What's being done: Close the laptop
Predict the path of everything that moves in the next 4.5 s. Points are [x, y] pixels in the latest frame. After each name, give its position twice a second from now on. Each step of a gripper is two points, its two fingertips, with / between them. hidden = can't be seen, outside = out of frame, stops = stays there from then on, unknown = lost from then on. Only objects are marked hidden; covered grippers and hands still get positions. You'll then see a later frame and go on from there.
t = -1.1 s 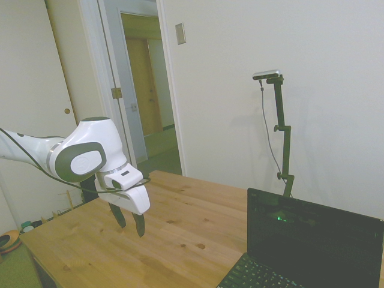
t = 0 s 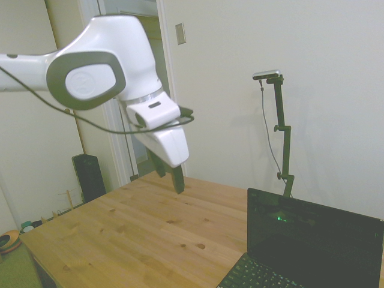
black laptop: [303, 254] [303, 254] [303, 254] [303, 254] [303, 254] [303, 254] [303, 254] [302, 256] [292, 266] [271, 282]
robot gripper: [162, 176]/[179, 193] [209, 149]/[229, 161] [245, 148]/[266, 158] [270, 169]/[298, 181] [287, 184]/[314, 195] [290, 190]/[307, 196] [292, 196]/[299, 199] [286, 205]/[288, 206] [266, 229]/[269, 230] [236, 278]/[240, 278]

